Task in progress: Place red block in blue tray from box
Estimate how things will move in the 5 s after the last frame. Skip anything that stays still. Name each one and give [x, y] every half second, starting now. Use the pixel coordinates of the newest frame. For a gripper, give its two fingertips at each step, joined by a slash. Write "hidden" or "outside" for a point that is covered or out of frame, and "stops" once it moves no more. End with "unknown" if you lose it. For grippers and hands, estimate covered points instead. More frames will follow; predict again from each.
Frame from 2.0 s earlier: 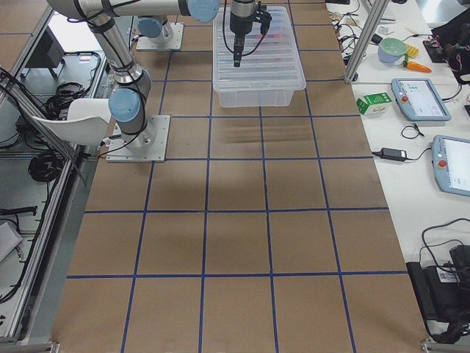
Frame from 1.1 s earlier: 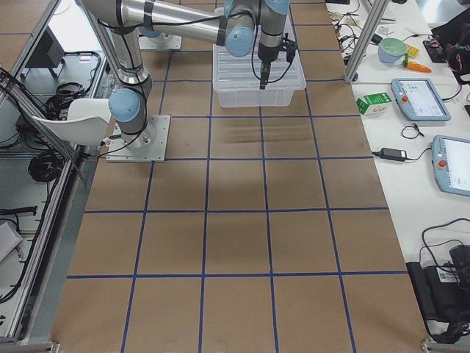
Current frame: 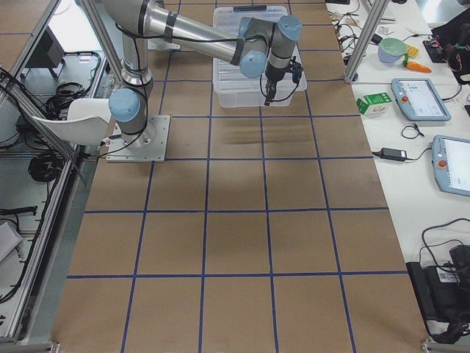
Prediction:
clear plastic box lid: [258, 49] [258, 55] [258, 61] [258, 66] [258, 71] [257, 75] [257, 78] stops
robot's right gripper: [268, 90]/[267, 105] [270, 97]/[268, 113] [270, 101]/[269, 117] [270, 107]/[269, 123] [269, 112]/[269, 129] [268, 118]/[268, 135] [267, 121]/[267, 137] [266, 126]/[266, 143] [265, 124]/[266, 141] [264, 119]/[265, 136] [263, 116]/[263, 133]

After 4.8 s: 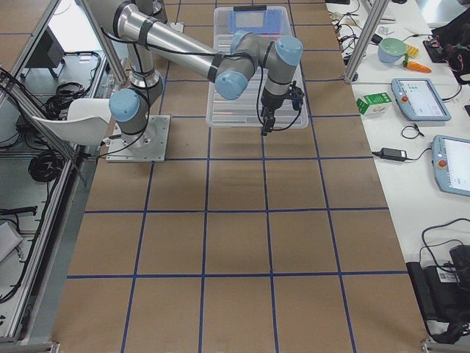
robot's left gripper: outside [263, 2]/[257, 8] [260, 22]/[251, 29] [258, 33]/[248, 39] [257, 38]/[248, 44] [260, 41]/[250, 47] [264, 44]/[255, 50] [263, 49]/[259, 51] [267, 38]/[264, 41] [262, 14]/[259, 18] outside
robot's right gripper: [263, 117]/[264, 135] [260, 110]/[260, 127] [249, 91]/[248, 108] [245, 87]/[244, 104] [244, 87]/[244, 104] [245, 86]/[244, 103] [246, 88]/[245, 105] [247, 89]/[246, 105] [247, 88]/[246, 105] [248, 87]/[247, 104] [249, 74]/[248, 92]

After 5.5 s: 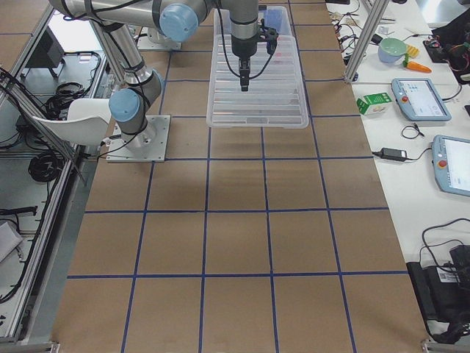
clear plastic box lid: [256, 81] [256, 81] [256, 81] [256, 81] [256, 81] [256, 81] [257, 76] [259, 71] [259, 65] [258, 58] [258, 52]
robot's left gripper: outside [255, 9]/[255, 11] [255, 11]/[255, 14] outside/[258, 2] outside outside outside stops
robot's right gripper: [245, 73]/[245, 91] [258, 100]/[258, 119] [263, 121]/[265, 141] [265, 132]/[267, 151] [258, 134]/[260, 153] [258, 132]/[259, 151] [260, 125]/[261, 143] [262, 118]/[263, 136] [264, 112]/[264, 129] [265, 103]/[264, 120] [265, 96]/[263, 113]

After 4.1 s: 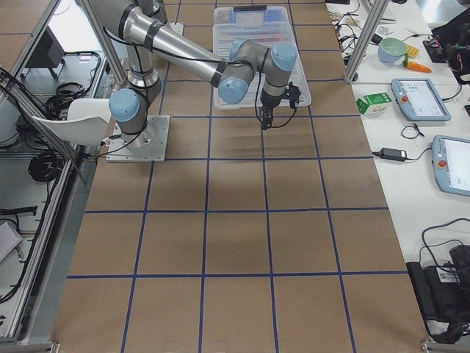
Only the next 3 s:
clear plastic box lid: [259, 65] [258, 58] [258, 52] [257, 49] stops
robot's right gripper: [264, 111]/[264, 128] [265, 102]/[264, 119] [265, 96]/[263, 112] [265, 92]/[262, 108] [269, 86]/[267, 102] [262, 62]/[260, 78] [248, 44]/[247, 59]

